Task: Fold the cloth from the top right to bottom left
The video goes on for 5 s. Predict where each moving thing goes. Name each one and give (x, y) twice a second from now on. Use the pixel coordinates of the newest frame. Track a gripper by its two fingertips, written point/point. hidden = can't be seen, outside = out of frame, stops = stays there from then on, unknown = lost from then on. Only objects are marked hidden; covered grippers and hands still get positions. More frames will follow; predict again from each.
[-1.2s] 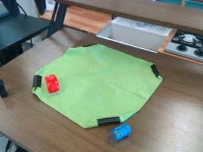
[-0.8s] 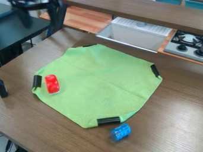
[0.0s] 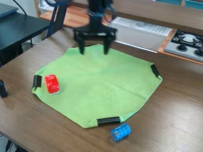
green cloth with black taped corners: (96, 84) (96, 84) (96, 84) (96, 84) (96, 84) (94, 85) (92, 85) (86, 86) (79, 86) (71, 84) (62, 82)
black robot gripper: (82, 54)/(106, 54) (115, 63)/(137, 64) (131, 68)/(152, 68) (140, 73)/(159, 72) (141, 76)/(156, 75) (138, 75)/(147, 75) (136, 74)/(139, 75) (101, 70)/(105, 70) (67, 65)/(71, 65) (44, 62)/(49, 61) (29, 63)/(33, 62)

